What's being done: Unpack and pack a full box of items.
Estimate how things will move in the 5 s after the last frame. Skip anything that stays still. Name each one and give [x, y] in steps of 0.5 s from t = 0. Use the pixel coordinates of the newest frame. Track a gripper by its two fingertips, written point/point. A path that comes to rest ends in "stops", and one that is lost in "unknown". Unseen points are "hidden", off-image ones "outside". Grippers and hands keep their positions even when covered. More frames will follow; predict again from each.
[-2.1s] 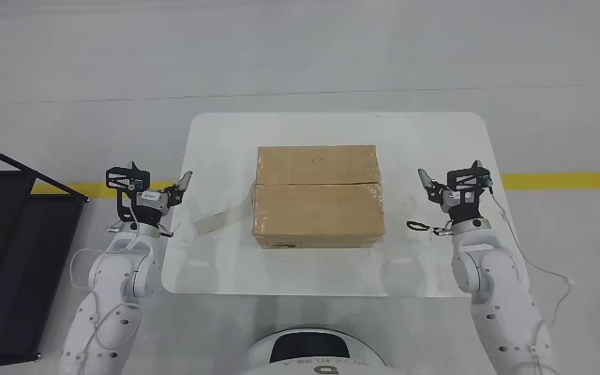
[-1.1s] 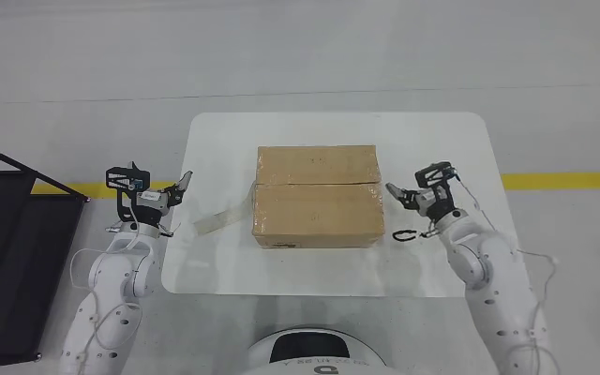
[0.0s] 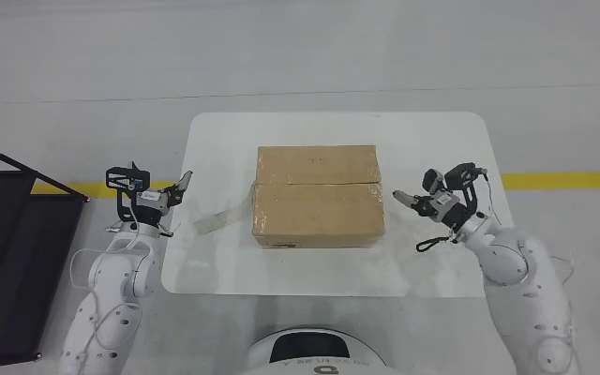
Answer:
brown cardboard box: [319, 197] [319, 197] [319, 197] [319, 207] [318, 212] [318, 217] [318, 217] [318, 217] [318, 217] [318, 217] [318, 209]
robot's right gripper: [392, 196]/[426, 173] [382, 188]/[423, 169] [377, 205]/[404, 180] [372, 238]/[401, 200] [358, 249]/[395, 210] [358, 253]/[395, 212] [362, 246]/[400, 203] [363, 224]/[409, 185] [364, 197]/[411, 164] [360, 168]/[415, 141] [348, 139]/[400, 120]

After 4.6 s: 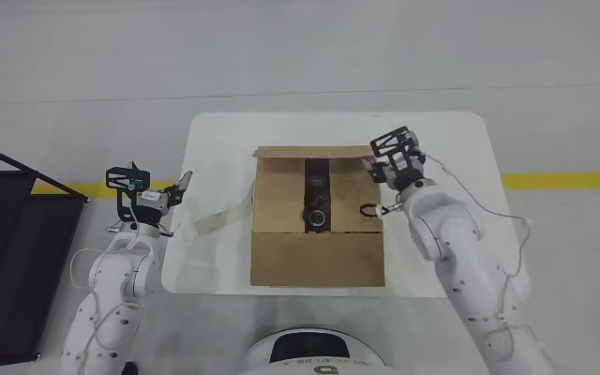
brown cardboard box: [318, 217] [318, 207] [318, 198] [318, 198] [318, 198] [318, 198] [316, 198] [314, 197] [307, 197] [300, 196] [299, 196]
robot's right gripper: [356, 160]/[412, 135] [349, 138]/[401, 121] [324, 126]/[378, 109] [320, 130]/[372, 112] [292, 156]/[316, 151] [284, 166]/[311, 170] [290, 146]/[292, 168] [254, 163]/[258, 180] [213, 195]/[244, 202] [213, 176]/[239, 183] [331, 142]/[322, 140]

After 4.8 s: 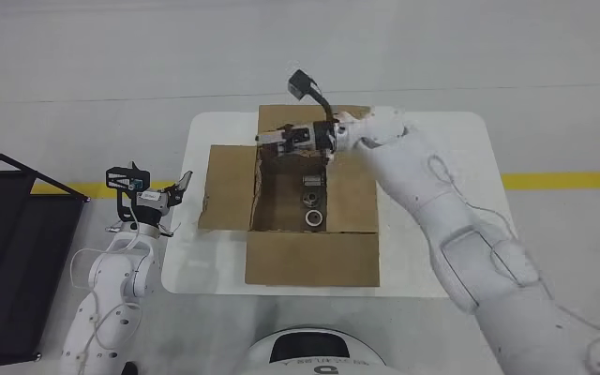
brown cardboard box: [299, 196] [299, 196] [299, 196] [299, 196] [299, 196] [301, 196] [315, 195] stops
robot's left gripper: [131, 166]/[193, 175] [131, 166]/[193, 175] [174, 141]/[237, 168] [270, 162]/[300, 203] [304, 157]/[339, 199] [337, 147]/[376, 192] [361, 153]/[394, 197] [332, 124]/[390, 165] [158, 157]/[229, 170] [123, 164]/[193, 166] [111, 165]/[181, 164]
robot's right gripper: [259, 140]/[264, 146] [425, 172]/[400, 166] [401, 159]/[389, 174] [392, 163]/[381, 178] [394, 170]/[378, 186] [454, 175]/[414, 183] [552, 220]/[486, 205] [504, 208]/[449, 193] [404, 187]/[388, 180] [347, 202]/[358, 185] [294, 177]/[334, 179]

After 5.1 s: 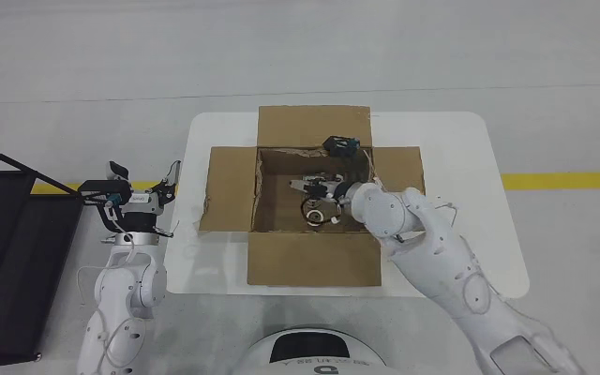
robot's right gripper: [289, 182]/[332, 182] [292, 181]/[339, 179] [286, 185]/[335, 183] [288, 181]/[330, 179] [299, 174]/[319, 173] [316, 177]/[316, 177] [292, 185]/[334, 179] [283, 187]/[328, 173] [280, 189]/[321, 174] [286, 188]/[312, 178] [293, 167]/[325, 162]

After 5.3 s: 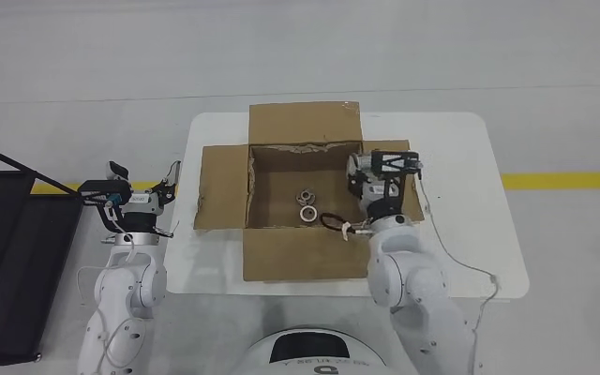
silver metal cylinder part: [365, 164] [399, 183] [433, 202] [454, 214] hidden hidden hidden hidden hidden hidden hidden
robot's right gripper: [345, 157]/[383, 158] [382, 151]/[419, 159] [454, 199]/[485, 213] [433, 203]/[463, 214] [435, 208]/[465, 219] [437, 209]/[467, 220] [434, 210]/[464, 219] [435, 206]/[466, 215] [429, 206]/[465, 216] [425, 204]/[468, 216] [423, 203]/[475, 217]

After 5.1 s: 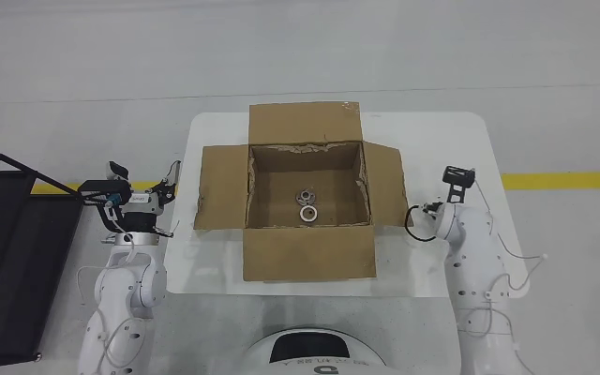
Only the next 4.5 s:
robot's right gripper: [422, 203]/[475, 217] [437, 191]/[490, 212] [428, 178]/[476, 201] [428, 178]/[476, 201] [425, 174]/[473, 196] [377, 177]/[426, 177] [294, 186]/[342, 151] [287, 195]/[303, 178] [295, 200]/[312, 185] [295, 202]/[311, 188]

